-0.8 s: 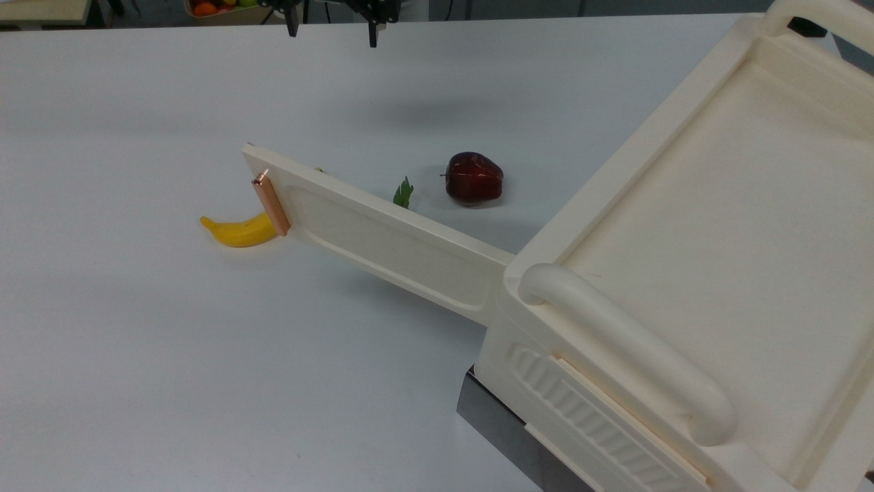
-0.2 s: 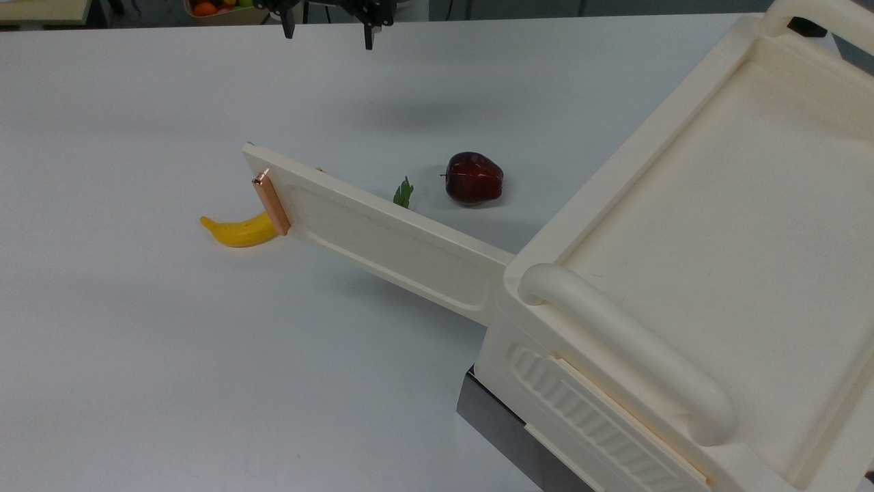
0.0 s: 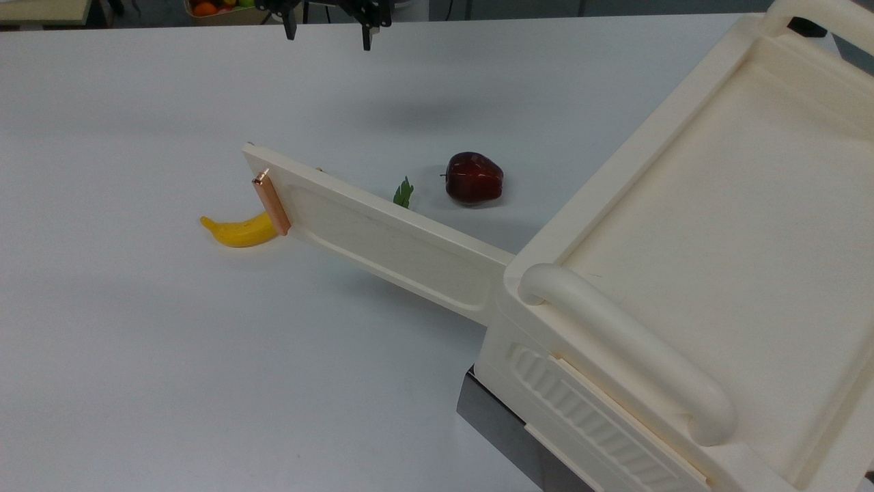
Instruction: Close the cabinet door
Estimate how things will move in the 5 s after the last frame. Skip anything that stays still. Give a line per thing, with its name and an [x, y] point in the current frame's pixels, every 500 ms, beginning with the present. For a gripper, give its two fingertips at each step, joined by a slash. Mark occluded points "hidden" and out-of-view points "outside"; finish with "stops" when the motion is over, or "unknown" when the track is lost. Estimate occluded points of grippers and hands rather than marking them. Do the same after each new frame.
cream cabinet door with copper handle: [381, 241] [381, 241] [381, 241] [381, 241] [381, 241] [381, 241] [398, 229] [431, 214] [498, 198] hidden hidden
gripper: [297, 37]/[367, 47] [325, 49]/[341, 51] [321, 57]/[322, 57] [277, 82]/[278, 83] [251, 134]/[252, 134] [256, 191]/[257, 191] [286, 190]/[287, 190] [345, 169]/[346, 169] [461, 148]/[462, 148] [602, 122]/[603, 122] [604, 122]/[605, 122]

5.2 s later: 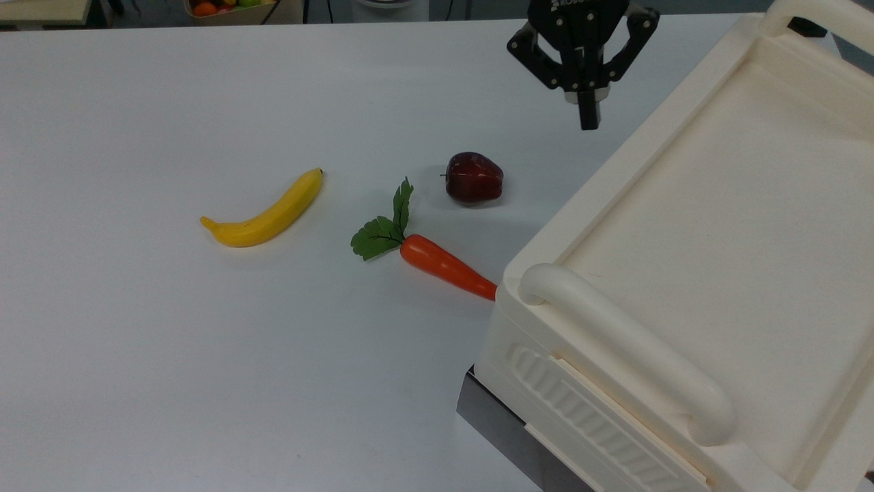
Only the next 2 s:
gripper: [592, 128]/[593, 128] [438, 123]/[439, 123] [341, 62]/[341, 62] [326, 39]/[337, 40] [277, 17]/[346, 24]

